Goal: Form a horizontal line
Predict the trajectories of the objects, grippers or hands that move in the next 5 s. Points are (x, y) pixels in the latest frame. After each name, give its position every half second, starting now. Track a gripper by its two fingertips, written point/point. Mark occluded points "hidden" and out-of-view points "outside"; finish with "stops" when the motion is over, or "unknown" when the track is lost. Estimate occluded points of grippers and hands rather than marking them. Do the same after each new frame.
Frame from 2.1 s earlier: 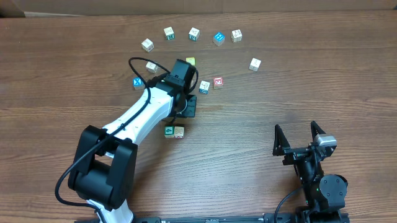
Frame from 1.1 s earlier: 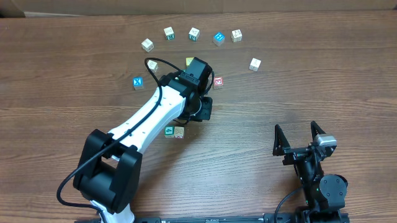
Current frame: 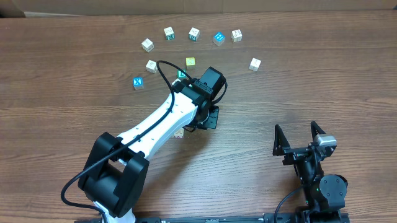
robot's left gripper: (203, 123)/(204, 123) (204, 123)/(204, 123) (206, 125)/(206, 125) (204, 124)/(204, 124) (202, 126)/(202, 126) (196, 127)/(196, 127) (193, 130)/(193, 130) (192, 129)/(192, 129) (187, 126)/(187, 126) stops

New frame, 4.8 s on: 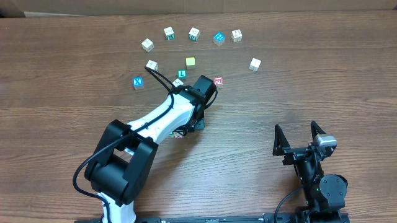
robot's left gripper: (185, 126)/(185, 126) (184, 125)/(184, 125) (179, 104)/(179, 104) (143, 98)/(143, 98) (140, 104)/(140, 104) (157, 117)/(157, 117) (164, 120)/(164, 120) (164, 122)/(164, 122) (166, 119)/(166, 119) (165, 122)/(165, 122) (168, 123)/(169, 123)

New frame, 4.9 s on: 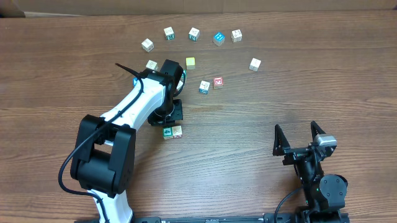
robot's left gripper: (168, 123)/(169, 123) (165, 118)/(166, 118) (135, 113)/(148, 109) (123, 116)/(150, 106) stops
robot's right gripper: (279, 126)/(311, 122) (279, 126)/(311, 122) (279, 126)/(311, 122) (279, 126)/(311, 122) (280, 125)/(312, 122) (280, 123)/(313, 118) (290, 115)/(327, 103) (289, 51)/(328, 41) (268, 31)/(301, 29) (256, 35)/(284, 36) (254, 38)/(281, 39)

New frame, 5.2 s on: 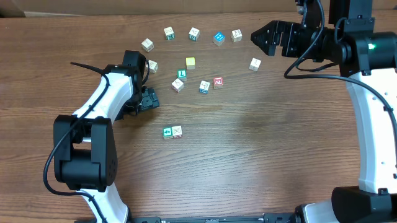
robot's right gripper: (253, 38)/(280, 39) (223, 51)/(249, 52) (207, 64)/(229, 65) (192, 64)/(207, 65) (176, 67)/(191, 66) (175, 71)/(190, 70) (175, 74)/(190, 72) (178, 74)/(187, 74) (181, 74)/(187, 73) (184, 62)/(191, 62) (200, 83)/(207, 82)

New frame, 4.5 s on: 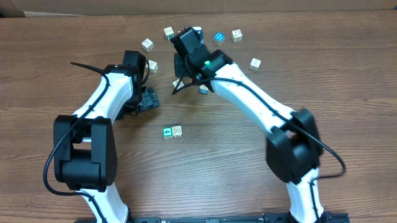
green letter L block: hidden hidden (204, 121) (199, 126) (199, 129) stops
robot's right gripper: (184, 62)/(191, 62) (200, 83)/(207, 82) (204, 112)/(212, 112) (196, 121)/(203, 121) (197, 123)/(206, 123) (196, 122)/(207, 122) (196, 123)/(208, 123) (194, 126)/(207, 126) (196, 126)/(205, 126) stops

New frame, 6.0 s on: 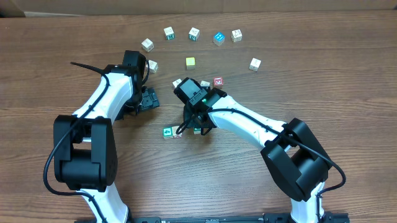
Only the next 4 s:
robot's right gripper: (190, 120)/(205, 120) (192, 116)/(207, 115) (197, 115)/(212, 114) (199, 115)/(215, 115) (198, 115)/(225, 115) (205, 118)/(222, 118) stops

